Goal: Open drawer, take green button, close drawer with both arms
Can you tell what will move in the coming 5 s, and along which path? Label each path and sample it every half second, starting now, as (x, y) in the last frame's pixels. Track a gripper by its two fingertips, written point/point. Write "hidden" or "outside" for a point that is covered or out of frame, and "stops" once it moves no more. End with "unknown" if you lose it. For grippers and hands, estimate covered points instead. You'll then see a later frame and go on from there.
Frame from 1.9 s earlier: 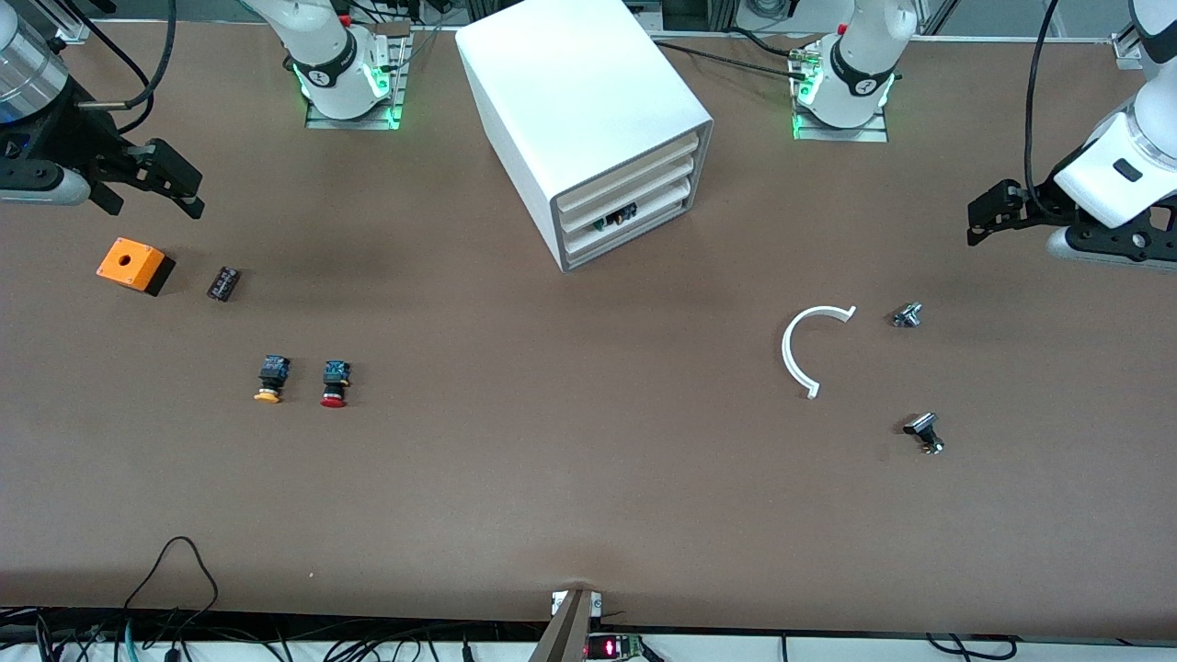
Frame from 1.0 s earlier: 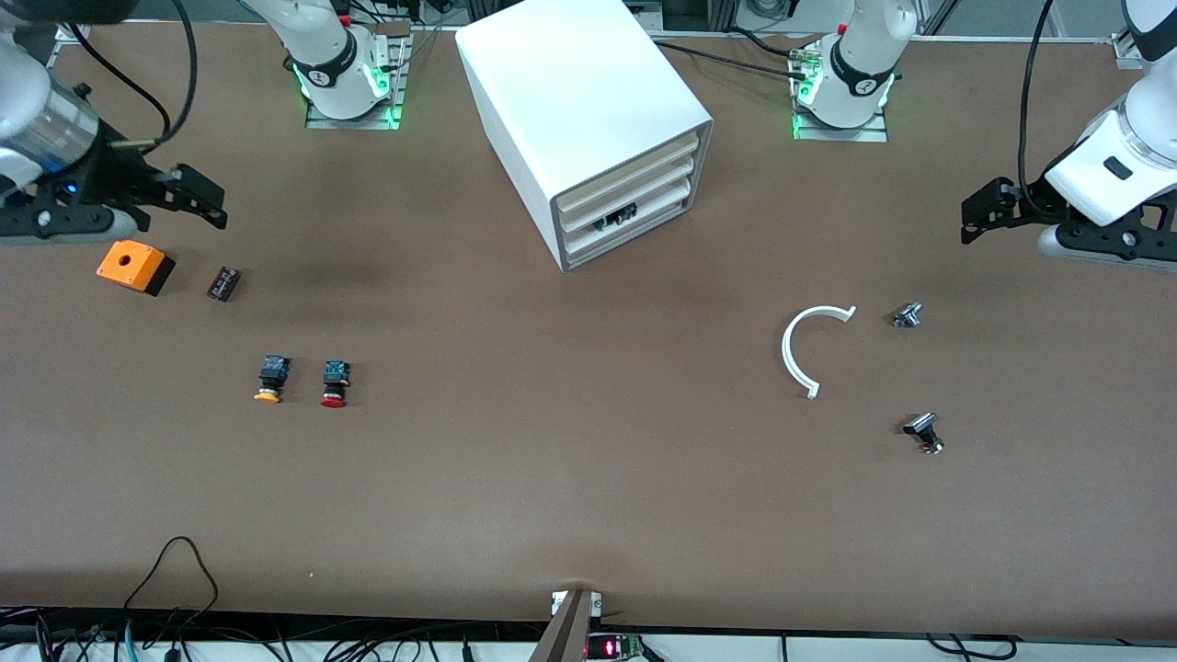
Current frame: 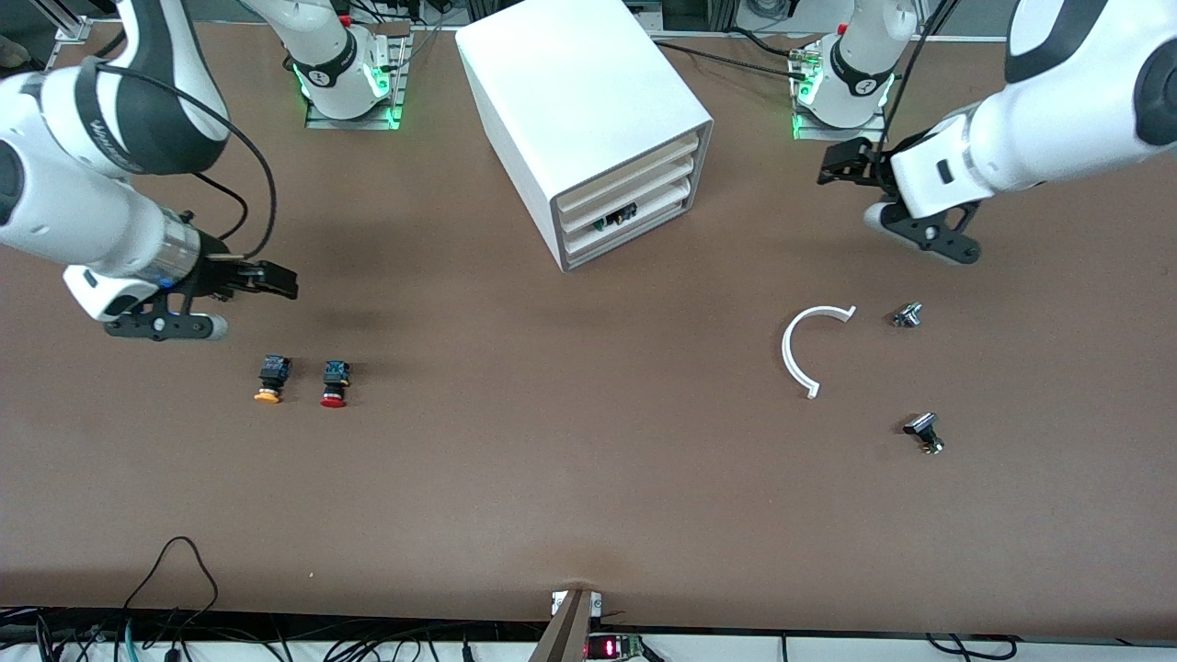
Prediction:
green push button: (618, 217) (618, 217) (618, 217) (618, 217) (618, 217) (618, 217) (618, 217) (618, 217) (618, 217) (629, 232) (651, 262)
white drawer: (601, 188) (601, 188) (601, 188) (601, 188) (601, 188) (601, 188) (601, 188) (601, 188) (601, 188) (611, 200) (630, 223)
robot's left gripper: (819, 177)/(873, 203) (744, 168)/(784, 197) (715, 200)/(747, 226) (687, 235)/(706, 261) (679, 220)/(692, 240) (664, 214)/(671, 232) (656, 207)/(659, 222) (646, 200)/(648, 212) (646, 202)/(647, 206) (655, 219)/(656, 223) (683, 254)/(684, 258)
robot's right gripper: (236, 291)/(294, 293) (303, 301)/(357, 316) (356, 314)/(407, 336) (385, 337)/(433, 362) (417, 343)/(463, 372) (473, 338)/(515, 373) (506, 333)/(543, 374) (533, 322)/(567, 366) (556, 313)/(588, 358) (578, 299)/(610, 345) (599, 288)/(631, 333)

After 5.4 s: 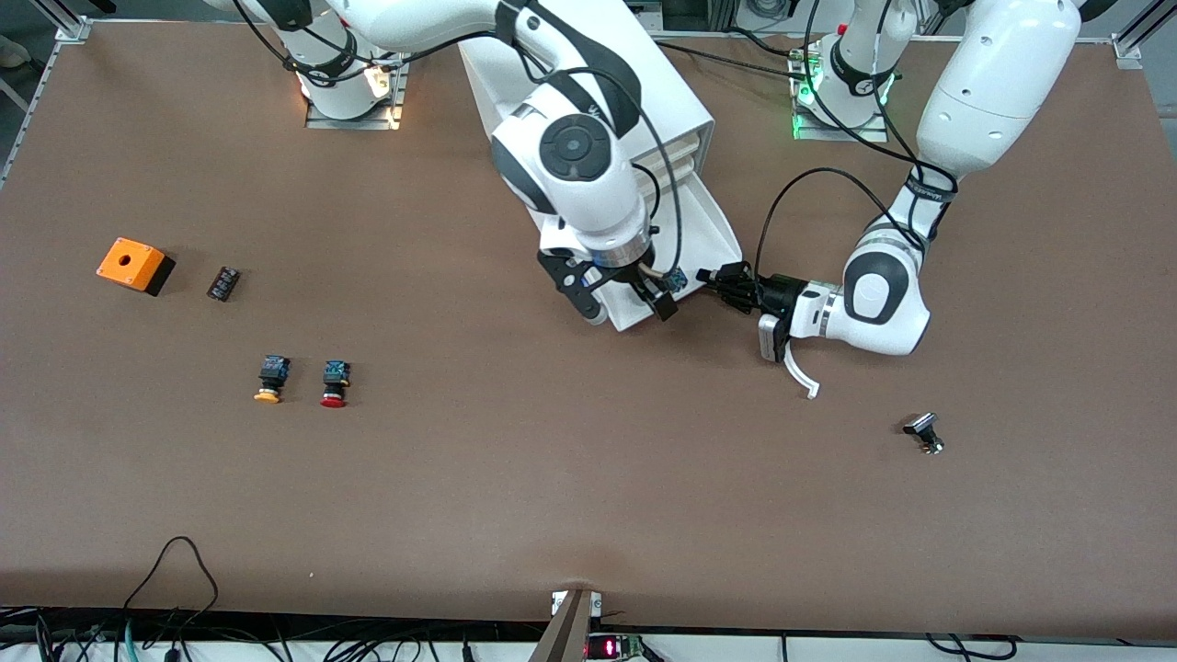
green push button: (668, 283) (663, 297) (666, 298) (666, 298) (666, 302) (593, 333) (504, 369) (467, 374) (437, 374) (407, 375) (401, 375)
robot's left gripper: (696, 276)/(698, 280) (701, 285)/(703, 290) (726, 287)/(733, 306) (759, 290)/(777, 308) (797, 292)/(836, 302) (830, 311)/(890, 317) (840, 348)/(899, 349) (804, 340)/(858, 334) (743, 334)/(788, 314) (696, 329)/(737, 307) (700, 331)/(743, 310)
robot's right gripper: (627, 272)/(662, 312) (649, 272)/(684, 306) (656, 276)/(689, 309) (666, 285)/(683, 303) (672, 291)/(687, 306) (621, 316)/(640, 331) (506, 347)/(531, 354) (408, 368)/(432, 368) (387, 372)/(409, 370) (392, 368)/(412, 366) (363, 377)/(409, 375)

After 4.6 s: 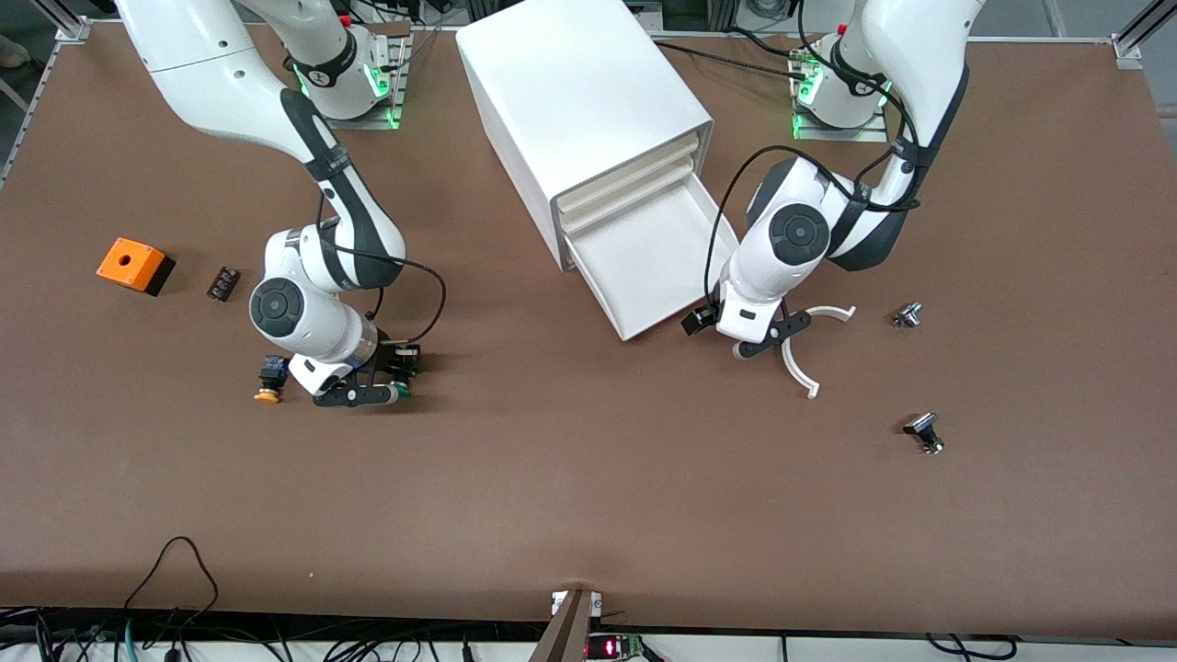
white drawer: (649, 250) (649, 250) (641, 240) (624, 215) (608, 194) stops
robot's left gripper: (692, 327)/(734, 305) (699, 330)/(742, 309) (675, 314)/(719, 296) (651, 281)/(696, 266) (631, 250)/(677, 237) (626, 235)/(671, 221) (621, 227)/(666, 214) (633, 247)/(678, 230) (715, 276)/(771, 263) (819, 294)/(887, 294) (957, 265)/(1030, 275)
robot's right gripper: (390, 368)/(412, 367) (353, 378)/(402, 376) (307, 372)/(361, 370) (232, 322)/(294, 320) (153, 252)/(223, 253) (118, 214)/(191, 218) (120, 206)/(193, 210) stops

